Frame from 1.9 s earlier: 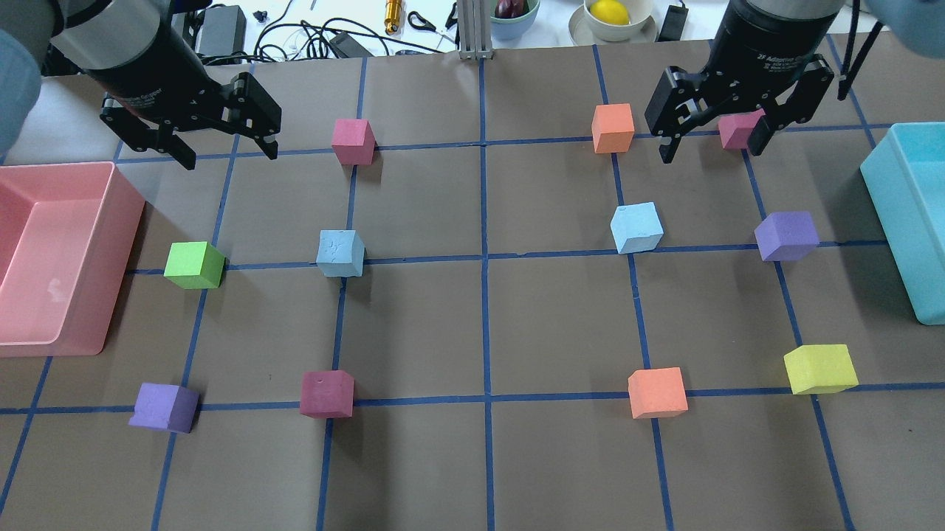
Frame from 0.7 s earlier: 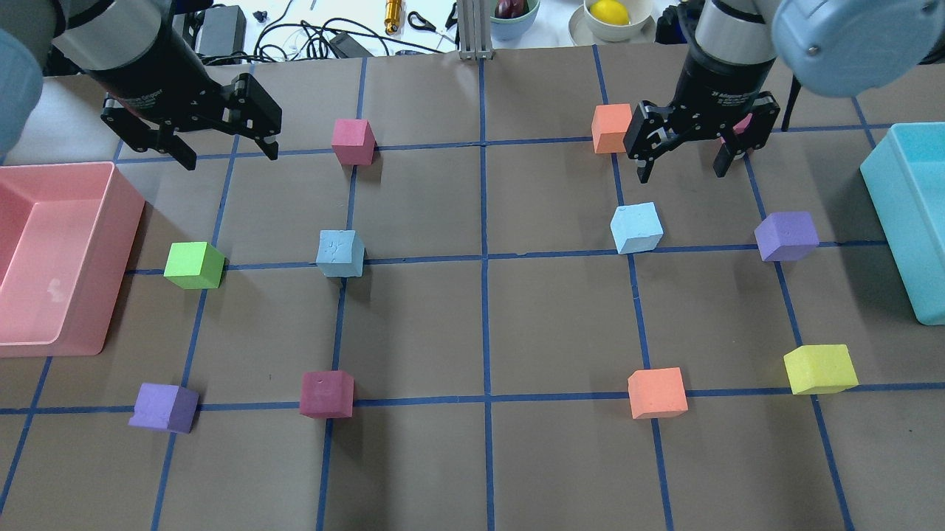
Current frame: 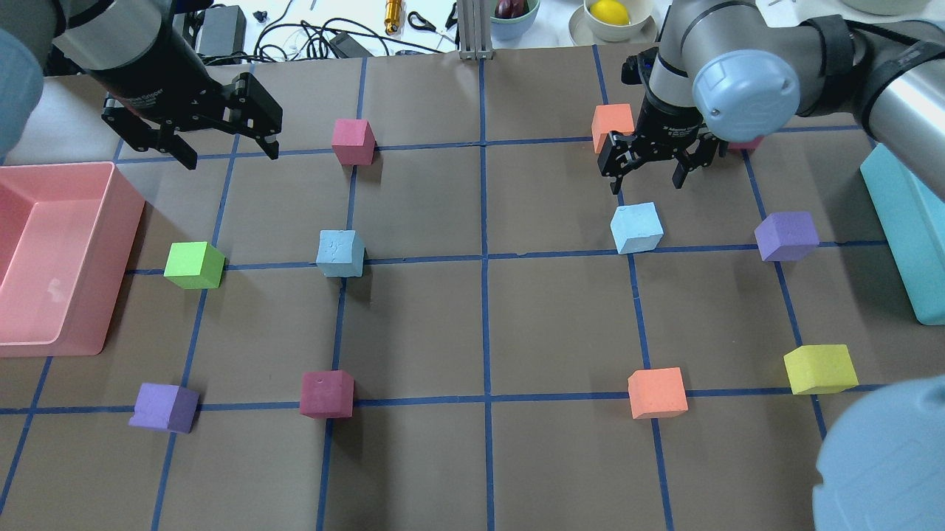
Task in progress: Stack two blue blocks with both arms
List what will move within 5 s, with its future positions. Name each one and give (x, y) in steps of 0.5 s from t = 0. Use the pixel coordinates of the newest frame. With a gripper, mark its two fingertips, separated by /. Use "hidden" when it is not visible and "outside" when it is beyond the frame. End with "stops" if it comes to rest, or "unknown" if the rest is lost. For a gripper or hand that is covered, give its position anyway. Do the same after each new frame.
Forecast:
light blue block: (636, 227) (636, 227) (636, 227) (636, 231) (634, 229) (616, 179) (565, 142) (521, 138) (499, 142) (485, 153) (486, 153)
robot's left gripper: (200, 163)/(274, 153) (201, 163)/(275, 153) (201, 163)/(275, 153) (202, 164)/(276, 153) (202, 164)/(276, 153) (202, 164)/(276, 154) (201, 164)/(276, 154) (201, 164)/(275, 154) (199, 166)/(274, 157) (197, 178)/(272, 169) (216, 185)/(285, 177)
robot's right gripper: (617, 187)/(675, 182) (611, 208)/(663, 201) (609, 229)/(659, 220) (607, 239)/(655, 229) (615, 238)/(646, 232) (603, 186)/(634, 183) (542, 141)/(574, 140) (504, 139)/(533, 139) (486, 144)/(515, 144) (473, 157)/(501, 156) (464, 153)/(509, 152)

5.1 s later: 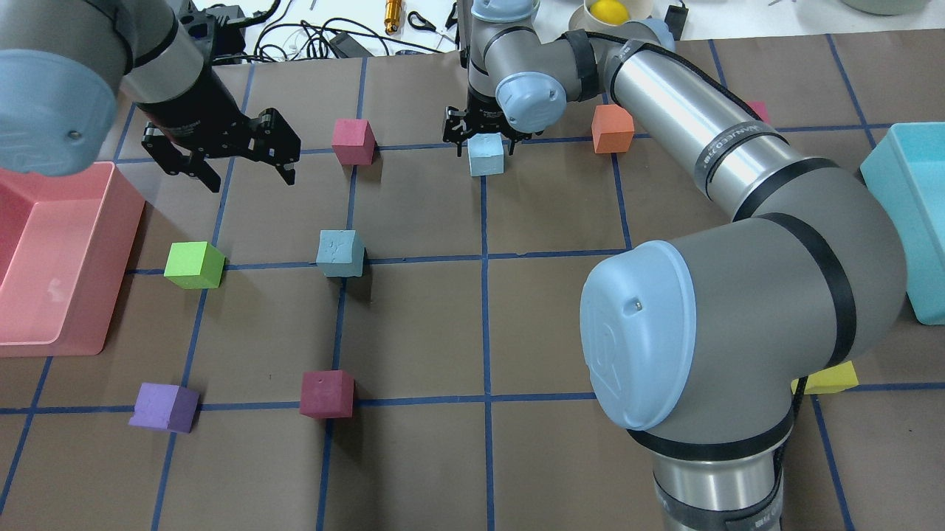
light blue block: (341, 252) (341, 252) (341, 252) (342, 252) (345, 252) (358, 197) (425, 127) (453, 125) (477, 126) (481, 130) (484, 136)
robot's left gripper: (222, 187)/(290, 179) (269, 204)/(326, 198) (305, 226)/(356, 221) (317, 250)/(367, 246) (327, 257)/(363, 254) (343, 199)/(372, 193) (407, 128)/(436, 121) (452, 122)/(479, 118) (463, 127)/(489, 123) (467, 131)/(493, 126) (472, 138)/(497, 133)
robot's right gripper: (464, 150)/(510, 150) (495, 122)/(548, 122) (576, 99)/(636, 96) (636, 125)/(708, 120) (652, 155)/(728, 149) (655, 155)/(733, 149) (659, 171)/(736, 165) (661, 178)/(738, 170) (662, 180)/(739, 172) stops

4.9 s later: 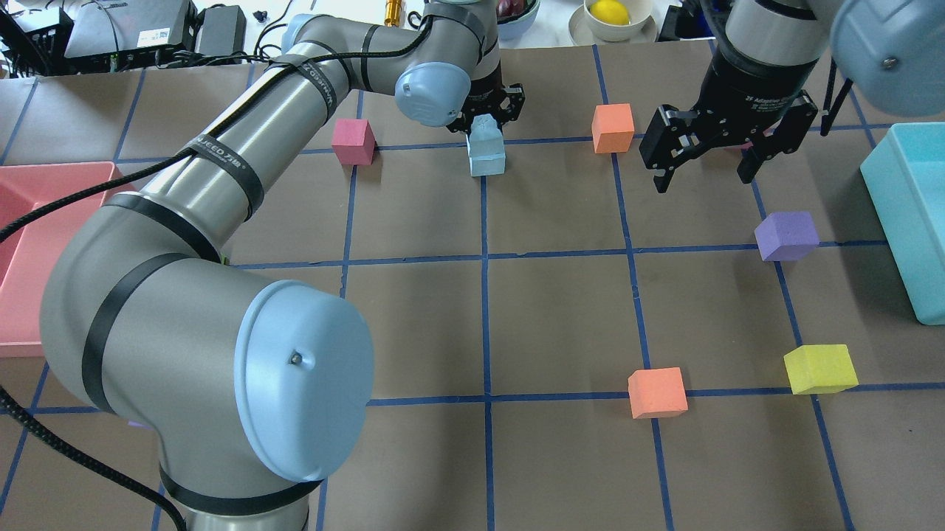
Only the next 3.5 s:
robot's left gripper: (471, 137)/(497, 132) (467, 143)/(506, 136) (460, 134)/(509, 124) (406, 99)/(462, 91) (283, 109)/(349, 107) (217, 186)/(295, 185) (214, 170)/(291, 167) (211, 151)/(287, 148)

